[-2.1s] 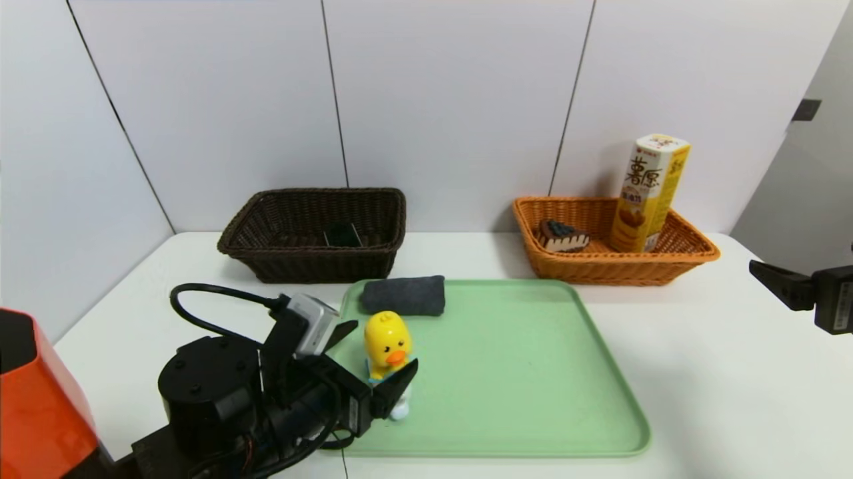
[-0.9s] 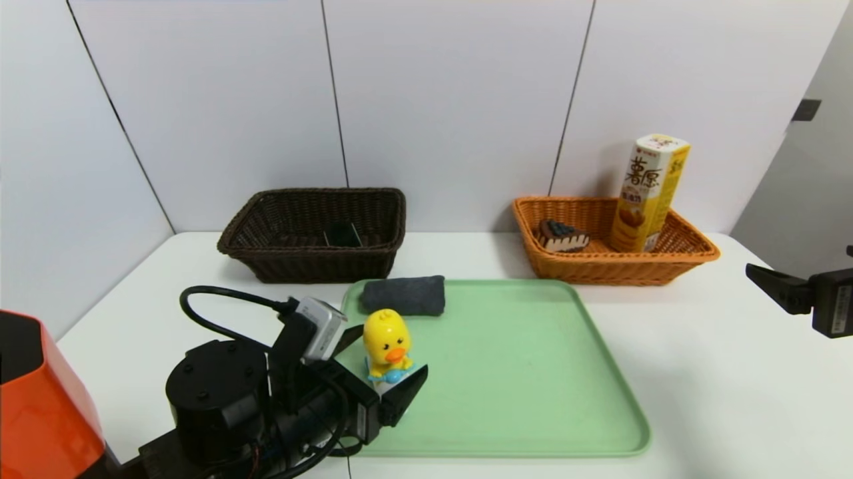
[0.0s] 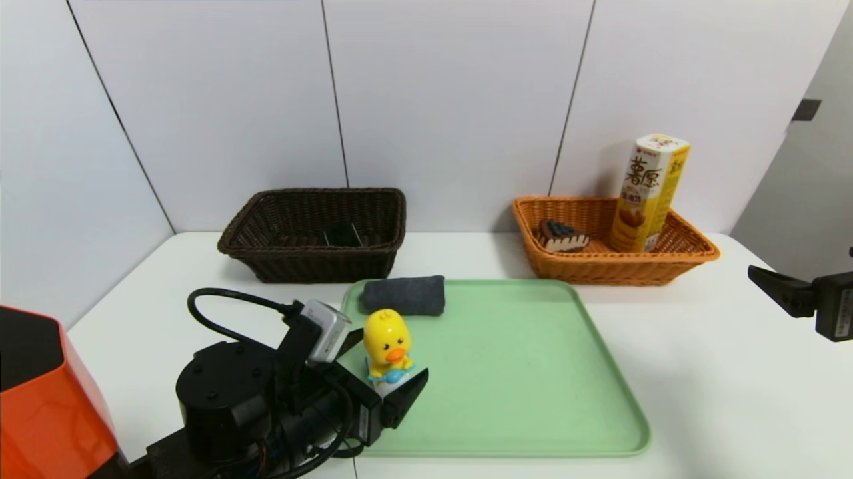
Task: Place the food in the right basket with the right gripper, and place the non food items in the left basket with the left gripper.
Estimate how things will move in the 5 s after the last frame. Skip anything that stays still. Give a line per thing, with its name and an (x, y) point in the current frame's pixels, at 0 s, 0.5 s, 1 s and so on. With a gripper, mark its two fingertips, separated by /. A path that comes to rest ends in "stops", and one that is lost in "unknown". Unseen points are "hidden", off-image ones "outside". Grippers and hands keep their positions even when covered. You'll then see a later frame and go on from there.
yellow duck toy: (388, 361) (388, 360) (395, 354) (388, 342) (343, 245) (289, 183) (270, 182) (271, 204) (270, 214) (273, 225) (273, 226)
robot's left gripper: (369, 337)/(426, 374) (376, 337)/(419, 364) (390, 347)/(400, 354) (386, 340)/(396, 346) (345, 249)/(357, 255) (273, 162)/(284, 165) (267, 185)/(277, 187) (266, 206)/(274, 208) (259, 205)/(278, 210) (247, 195)/(286, 206) (236, 171)/(285, 188)
robot's right gripper: (754, 274)/(851, 257) (758, 276)/outside (762, 278)/outside (766, 282)/outside (769, 287)/outside (771, 290)/outside (767, 304)/outside (773, 317)/outside stops

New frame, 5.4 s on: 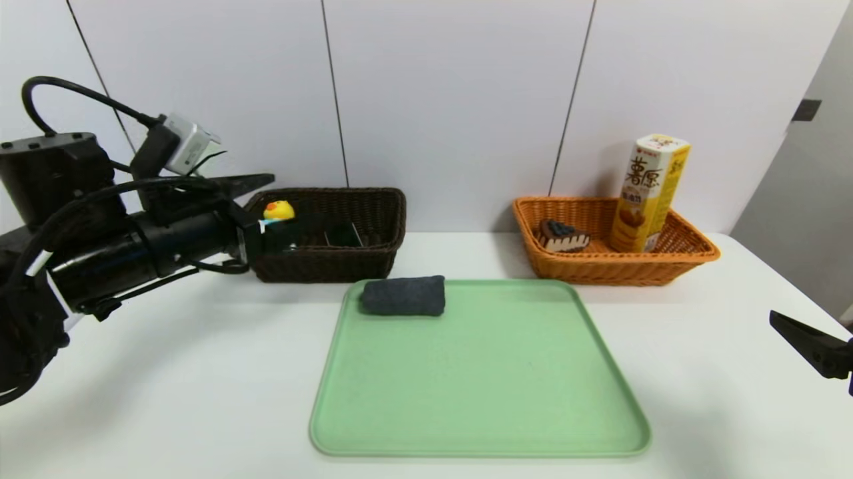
rolled dark grey towel: (403, 295) (403, 295) (403, 295) (403, 295) (403, 295) (403, 296) (404, 299) (405, 304) (405, 291) (393, 249) (350, 181)
robot's left gripper: (270, 181)/(316, 211) (324, 268)/(351, 337) (377, 286)/(393, 354) (402, 287)/(418, 349) (401, 280)/(419, 338) (399, 278)/(418, 335) (398, 289)/(411, 325) (401, 312)/(402, 314) (400, 295)/(401, 297) (382, 257)/(384, 259) (337, 182)/(340, 184)
robot's right gripper: (775, 319)/outside (771, 317)/outside (760, 323)/(848, 298) (746, 342)/(826, 316) (738, 355)/(814, 327) (738, 356)/(812, 327) (738, 357)/(813, 328) (738, 364)/(812, 333) (737, 370)/(810, 339) (735, 379)/(807, 347) (737, 389)/(809, 355)

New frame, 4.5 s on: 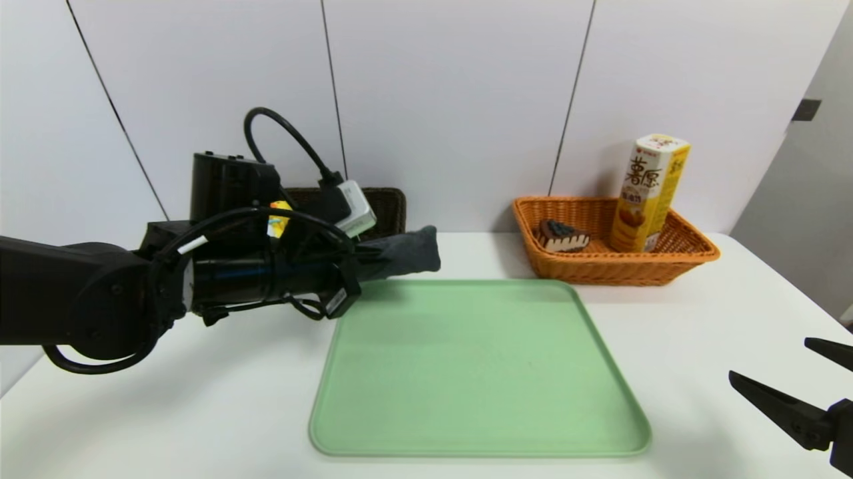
rolled dark grey towel: (396, 254) (352, 183) (324, 164) (319, 187) (317, 213) (316, 230) stops
robot's left gripper: (385, 260)/(386, 263) (341, 187)/(343, 188) (313, 173)/(315, 174) (313, 196)/(315, 196) (310, 202)/(314, 202) (292, 190)/(327, 193) (245, 156)/(297, 158) (140, 136)/(214, 135) (26, 187)/(127, 182) outside/(42, 283) outside/(3, 398)
robot's right gripper: (735, 378)/(807, 346) (736, 389)/(809, 355) (740, 390)/(813, 354) (740, 385)/(814, 349) (741, 383)/(815, 348) (745, 386)/(820, 350) (758, 359)/(836, 325) (790, 322)/outside (843, 374)/outside outside outside

